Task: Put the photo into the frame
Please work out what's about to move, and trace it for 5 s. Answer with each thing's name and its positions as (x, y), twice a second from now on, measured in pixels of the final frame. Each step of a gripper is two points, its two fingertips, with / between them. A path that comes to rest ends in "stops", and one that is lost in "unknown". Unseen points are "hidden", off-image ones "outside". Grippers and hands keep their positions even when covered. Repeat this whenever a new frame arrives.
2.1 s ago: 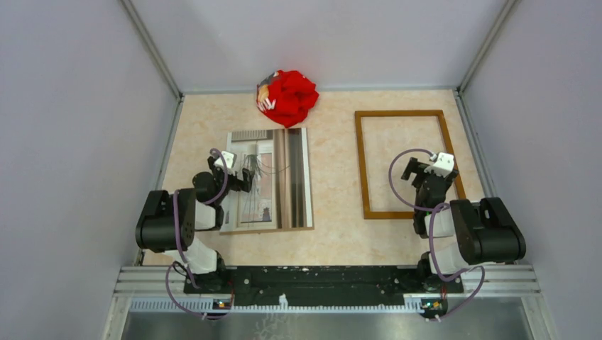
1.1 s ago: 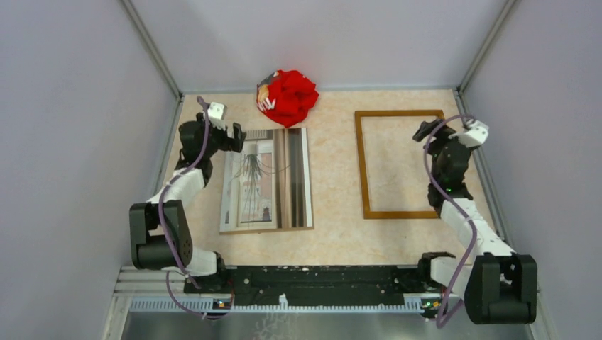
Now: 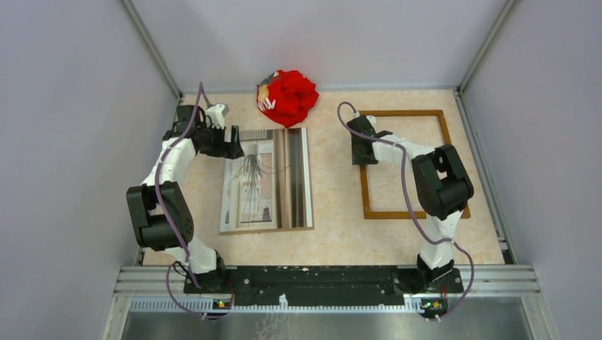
wooden picture frame: (407, 163) (394, 158) (364, 147) (330, 138) (322, 140) (332, 138) (333, 138) (330, 140) (345, 141) (366, 144) (373, 148)
robot's left gripper: (222, 151)/(243, 154) (233, 151)/(252, 158) (246, 151)/(264, 158) (259, 145)/(276, 154) (280, 130)/(297, 140) (282, 96)/(304, 104) (290, 91)/(314, 96) (282, 85)/(307, 90) (296, 86)/(320, 94) (292, 100)/(315, 110) (291, 107)/(315, 117)
robot's right gripper: (359, 163)/(368, 162) (356, 163)/(358, 163) (328, 130)/(331, 130) (304, 116)/(306, 117) (304, 112)/(305, 114) (323, 105)/(324, 108) (323, 105)/(324, 107) (320, 107)/(321, 111) (337, 102)/(341, 118) (360, 117)/(373, 126) (365, 126)/(370, 130)

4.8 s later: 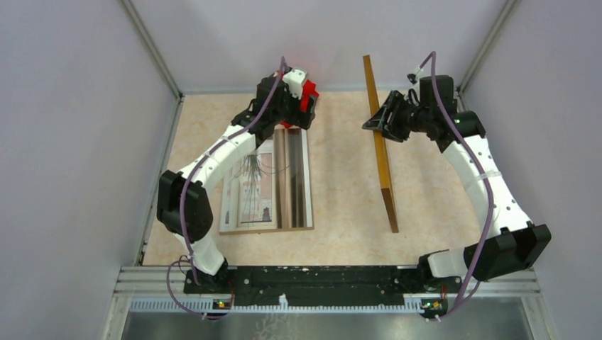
wooden picture frame: (381, 147) (358, 148) (352, 147) (364, 149) (372, 151) (365, 156) (362, 157) (361, 158) (363, 163) (366, 166) (370, 169)
robot's left gripper: (290, 105)/(313, 115) (294, 109)/(317, 119) (290, 116)/(313, 126) (304, 135)/(324, 147) (318, 153)/(336, 166) (307, 152)/(324, 165) (302, 155)/(319, 168) (303, 162)/(318, 175) (309, 168)/(323, 180) (318, 182)/(327, 194) (292, 155)/(305, 166)
robot's right gripper: (366, 126)/(375, 132) (342, 126)/(346, 130) (349, 121)/(351, 125) (377, 122)/(378, 129) (386, 134)/(391, 142) (388, 152)/(391, 156) (393, 159)/(398, 161) (397, 181)/(402, 182) (403, 179)/(412, 182) (405, 165)/(421, 170) (344, 159)/(362, 162)

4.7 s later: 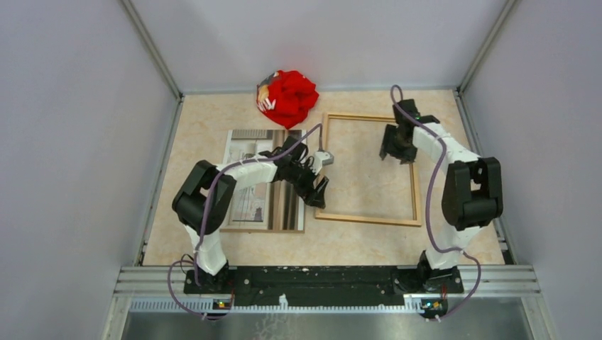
wooden picture frame: (367, 167) (372, 171) (378, 175) (382, 178) stops
robot's left gripper: (314, 193)/(324, 206) (246, 126)/(263, 133) (208, 145)/(228, 147) (204, 154)/(225, 157) (187, 151)/(210, 156) (186, 153)/(208, 158) (191, 164)/(212, 169) (197, 161)/(218, 165) (204, 158)/(223, 162) stops
robot's right gripper: (384, 159)/(400, 163) (319, 145)/(336, 146) (324, 155)/(331, 155) (334, 167)/(338, 167) (323, 158)/(348, 158) (298, 134)/(322, 139) (290, 156)/(311, 161) (292, 158)/(314, 163) (291, 156)/(312, 164) (287, 154)/(305, 166) (286, 155)/(303, 166)

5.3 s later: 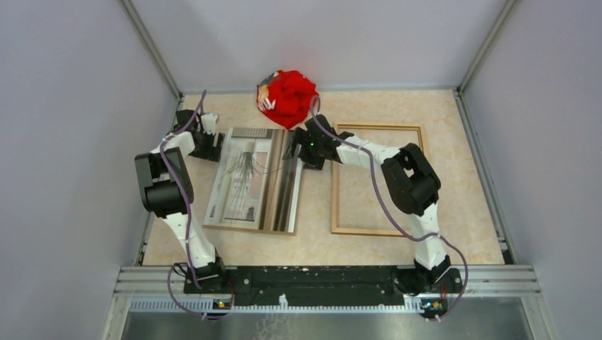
clear plastic sheet: (257, 178) (258, 172) (259, 177) (260, 178) (260, 178) (260, 178) (259, 177) (258, 176) (258, 176) (256, 175) (263, 163)
robot's right gripper: (283, 158)/(302, 166) (278, 149)/(300, 152) (281, 169)/(303, 167) (299, 141)/(320, 145) (289, 142)/(308, 148) (289, 142)/(306, 149) (287, 144)/(306, 150) (280, 138)/(299, 143) (276, 149)/(289, 156) (279, 150)/(288, 157) (292, 152)/(292, 152)

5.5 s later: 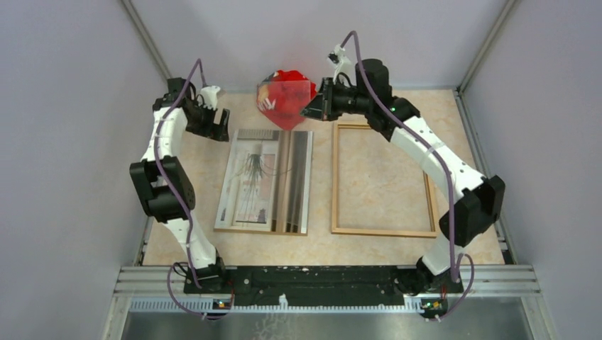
wooden picture frame: (382, 178) (382, 178) (382, 178) (382, 178) (381, 178) (366, 177) (344, 176) stops
plant photo on backing board: (266, 181) (266, 181) (266, 181) (266, 181) (266, 181) (265, 181) (251, 181) stops
clear plastic sheet: (269, 153) (322, 146) (384, 144) (414, 158) (412, 160) (395, 156) (381, 153) (356, 146) (330, 138) (334, 167) (338, 181)
robot's left gripper: (207, 133)/(228, 139) (213, 118)/(233, 127) (271, 136)/(287, 147) (325, 163)/(339, 173) (328, 163)/(340, 171) (309, 163)/(321, 171) (285, 160)/(301, 172) (275, 142)/(291, 150) (239, 139)/(257, 144) (240, 155)/(257, 162) (266, 180)/(279, 194)
robot's right gripper: (300, 113)/(300, 113) (321, 105)/(321, 105) (410, 94)/(410, 94) (445, 113)/(445, 113) (434, 118)/(434, 118) (422, 114)/(422, 114) (407, 111)/(407, 111) (378, 101)/(378, 101) (365, 90)/(366, 90) (358, 146)/(358, 146) (366, 153)/(366, 153)

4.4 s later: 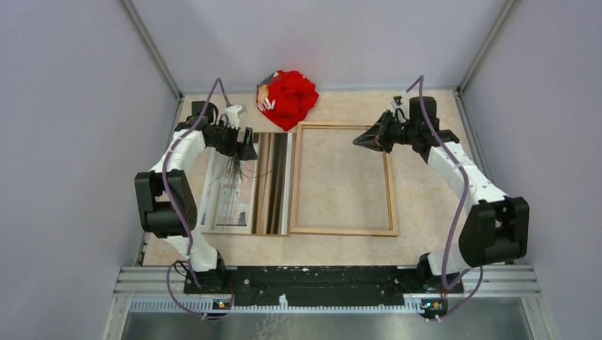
clear plastic sheet: (333, 164) (337, 178) (341, 194) (341, 202) (341, 207) (341, 210) (341, 211) (341, 206) (340, 200) (340, 194) (339, 189)
robot's left gripper: (239, 151)/(257, 157) (258, 178)/(272, 190) (266, 178)/(279, 192) (265, 178)/(278, 192) (265, 178)/(278, 192) (265, 178)/(278, 192) (265, 178)/(278, 192) (264, 178)/(277, 192) (264, 179)/(277, 192) (268, 182)/(280, 196) (268, 183)/(281, 196)
robot's right gripper: (355, 141)/(355, 141) (367, 150)/(367, 150) (366, 164)/(367, 166) (365, 168)/(370, 175) (365, 182)/(373, 194) (362, 200)/(376, 212) (356, 208)/(370, 219) (353, 212)/(362, 221) (353, 192)/(359, 199) (349, 174)/(353, 179) (346, 186)/(348, 188)

